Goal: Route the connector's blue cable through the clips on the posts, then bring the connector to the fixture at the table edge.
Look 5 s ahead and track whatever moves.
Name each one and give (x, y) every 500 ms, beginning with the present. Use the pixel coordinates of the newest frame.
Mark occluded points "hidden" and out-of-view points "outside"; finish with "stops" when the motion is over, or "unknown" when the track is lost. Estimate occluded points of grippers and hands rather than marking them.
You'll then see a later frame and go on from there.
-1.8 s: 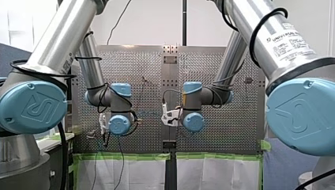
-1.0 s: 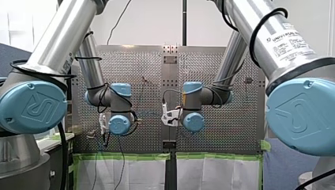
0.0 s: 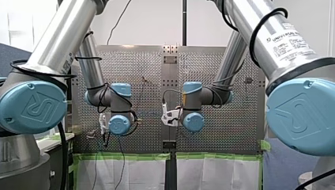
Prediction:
blue cable with connector: (121, 144) (121, 144) (121, 144) (121, 144) (121, 144) (121, 144) (121, 146) (121, 146) (124, 142) (126, 137) (127, 133)
robot's left gripper: (132, 116) (132, 116) (132, 116) (132, 116) (132, 117) (132, 118) (132, 118) (132, 118) (135, 105) (135, 92) (141, 77)
robot's right gripper: (180, 112) (180, 112) (180, 112) (180, 112) (180, 112) (180, 112) (188, 119) (191, 126) (186, 114) (183, 94) (180, 80)

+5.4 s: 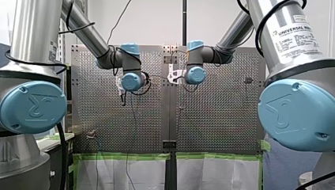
blue cable with connector: (129, 130) (130, 130) (130, 131) (127, 131) (123, 130) (119, 129) (116, 128) (115, 128) (116, 128) stops
robot's left gripper: (146, 78) (149, 76) (150, 79) (141, 79) (134, 79) (126, 79) (120, 81) (112, 80) (117, 79) (119, 81) (120, 81)
robot's right gripper: (184, 78) (184, 77) (181, 76) (181, 77) (178, 77) (178, 80) (179, 80) (181, 79) (187, 79) (191, 78) (194, 78)

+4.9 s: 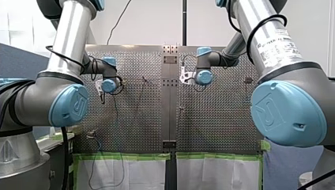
blue cable with connector: (118, 128) (120, 128) (121, 128) (122, 128) (124, 128) (126, 128) (126, 128) stops
robot's left gripper: (120, 81) (122, 82) (125, 83) (131, 84) (133, 80) (136, 81) (137, 80) (140, 80) stops

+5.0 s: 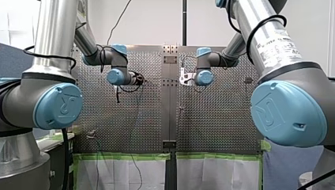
robot's left gripper: (142, 80) (141, 80) (142, 80) (144, 79) (145, 78) (153, 84) (154, 85) (151, 78) (153, 77) (155, 76) (154, 80)

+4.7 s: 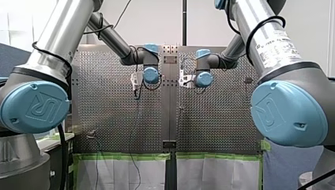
robot's left gripper: (155, 79) (154, 79) (154, 82) (154, 81) (153, 81) (157, 83) (158, 92) (161, 98) (163, 104) (165, 109) (166, 111)
robot's right gripper: (192, 83) (192, 83) (192, 83) (192, 83) (192, 83) (193, 86) (195, 93) (195, 92) (197, 96) (198, 103) (199, 103)

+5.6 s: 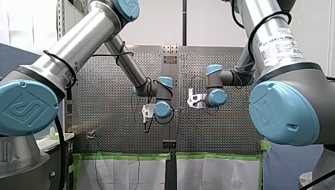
robot's left gripper: (168, 111) (172, 113) (173, 112) (174, 113) (174, 111) (174, 111) (174, 110) (173, 110) (173, 110) (174, 111) (176, 111)
robot's right gripper: (202, 104) (204, 107) (206, 107) (210, 106) (211, 106) (213, 106) stops

